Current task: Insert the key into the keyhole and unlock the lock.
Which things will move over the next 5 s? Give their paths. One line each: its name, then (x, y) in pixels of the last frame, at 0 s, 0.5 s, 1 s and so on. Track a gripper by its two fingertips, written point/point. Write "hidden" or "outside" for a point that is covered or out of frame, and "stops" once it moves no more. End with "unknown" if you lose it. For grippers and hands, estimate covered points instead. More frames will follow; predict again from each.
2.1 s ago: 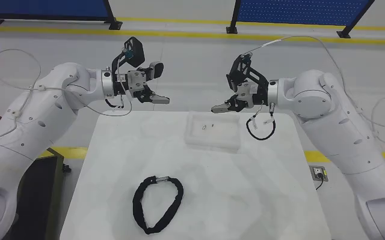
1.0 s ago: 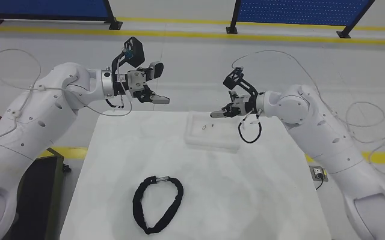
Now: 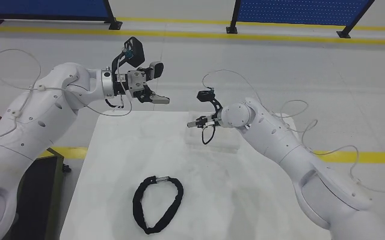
robot's right gripper: (186, 125)/(210, 121) (187, 127)/(211, 124) (188, 127)/(212, 125) (187, 132)/(214, 127) (191, 132)/(210, 128) (199, 129)/(205, 128) (202, 129)/(203, 129) (203, 128)/(204, 128) (204, 125)/(205, 125) (204, 121)/(205, 121) (205, 127)/(206, 127)

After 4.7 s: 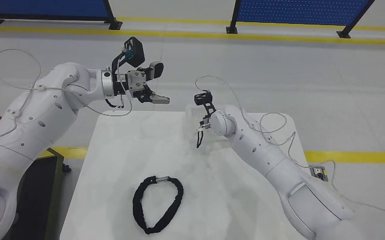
silver keys on a ring: hidden hidden hidden hidden (211, 139) (209, 145) (212, 155) (218, 152) stops
translucent plastic tray: (212, 126) (218, 131) (219, 132) (222, 135) stops
robot's left gripper: (162, 66)/(170, 101) (162, 66)/(170, 101) (162, 66)/(170, 101) (162, 66)/(170, 101) (162, 66)/(170, 101) (162, 66)/(170, 101) (162, 66)/(170, 101) (162, 66)/(170, 101) (160, 75)/(171, 108) (157, 118)/(161, 150) (156, 130)/(157, 163)
robot's right gripper: (203, 122)/(204, 122) (209, 129)/(210, 129) (209, 129)/(210, 129) (214, 135)/(215, 135) (211, 138)/(211, 138) (208, 148)/(208, 147) (212, 159)/(212, 158) (219, 156)/(219, 155) stops

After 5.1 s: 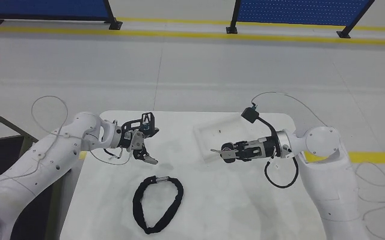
silver keys on a ring: (218, 152) (218, 152) (218, 152) (218, 152) (218, 152) (218, 152) (218, 152) (214, 159) (205, 169) (199, 174) (194, 179)
black sleeved chain lock: (157, 203) (157, 203) (157, 203) (157, 203) (157, 203) (157, 203) (158, 203) (160, 192) (164, 174) (168, 171) (173, 172)
robot's left gripper: (156, 130)/(157, 163) (156, 132)/(158, 166) (150, 154)/(147, 192) (155, 156)/(155, 193) (159, 159)/(158, 194) (162, 166)/(162, 186) (165, 177)/(165, 177) (165, 166)/(165, 166) (165, 156)/(165, 157) (164, 154)/(164, 154) (172, 152)/(172, 153)
robot's right gripper: (219, 156)/(219, 155) (219, 156)/(219, 155) (219, 156)/(219, 155) (219, 156)/(219, 155) (219, 156)/(219, 155) (219, 156)/(219, 155) (219, 156)/(219, 155) (215, 162)/(215, 161) (205, 176)/(205, 175) (204, 175)/(205, 174) (197, 185)/(198, 184)

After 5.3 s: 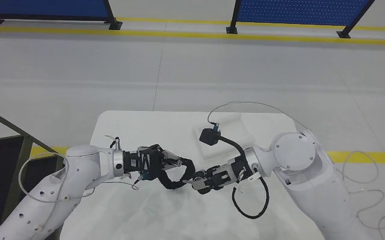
silver keys on a ring: (191, 182) (189, 180) (189, 180) (189, 180) (189, 179) (190, 178) (189, 177) (189, 176) (191, 180) (191, 198) (189, 207)
black sleeved chain lock: (176, 173) (178, 174) (180, 175) (181, 176) (182, 177) (183, 177) (184, 178) (185, 179) (184, 178) (181, 176) (172, 173)
robot's left gripper: (179, 155)/(179, 156) (183, 159)/(183, 160) (182, 159)/(182, 159) (182, 164)/(182, 165) (184, 166)/(184, 166) (185, 167)/(185, 168) (187, 168)/(187, 169) (190, 169)/(190, 169) (189, 169)/(189, 169) (185, 163)/(184, 163) (172, 153)/(172, 154)
robot's right gripper: (192, 187)/(192, 187) (190, 183)/(190, 183) (188, 185)/(189, 185) (189, 185)/(190, 184) (189, 183)/(190, 183) (190, 183)/(191, 182) (189, 182)/(190, 182) (188, 177)/(188, 177) (185, 175)/(186, 174) (177, 168)/(195, 163) (188, 175)/(211, 165)

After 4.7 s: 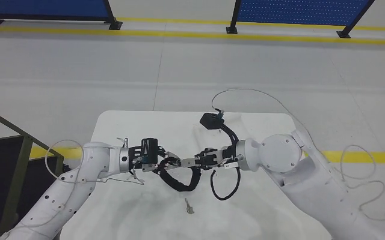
silver keys on a ring: (189, 207) (189, 207) (190, 206) (190, 206) (190, 206) (190, 206) hidden hidden hidden (187, 206) (190, 182)
black sleeved chain lock: (179, 174) (168, 173) (158, 171) (149, 170) stops
robot's left gripper: (181, 158)/(181, 158) (165, 153)/(165, 153) (151, 151)/(151, 151) (145, 150)/(145, 151) stops
robot's right gripper: (179, 164)/(203, 158) (189, 190)/(212, 177) (188, 216)/(207, 189) (188, 219)/(206, 190) (190, 232)/(198, 195) (190, 234)/(190, 201) (188, 220)/(188, 207) (188, 217)/(188, 206) (187, 212)/(187, 211) (183, 207)/(183, 207) (188, 179)/(188, 178)

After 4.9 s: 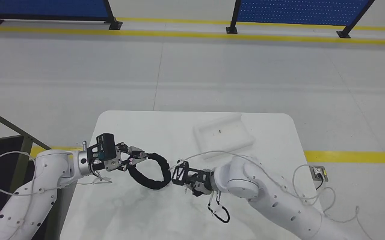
silver keys on a ring: (187, 188) (203, 155) (206, 151) (208, 147) (211, 139) (214, 130) (216, 128) (219, 128) stops
robot's right gripper: (186, 186)/(186, 186) (201, 154)/(202, 153) (204, 151)/(204, 150) (209, 140)/(209, 140) (210, 124)/(210, 123) (215, 121)/(215, 121) (217, 123)/(217, 123) (219, 123)/(219, 122) (222, 122)/(223, 122) stops

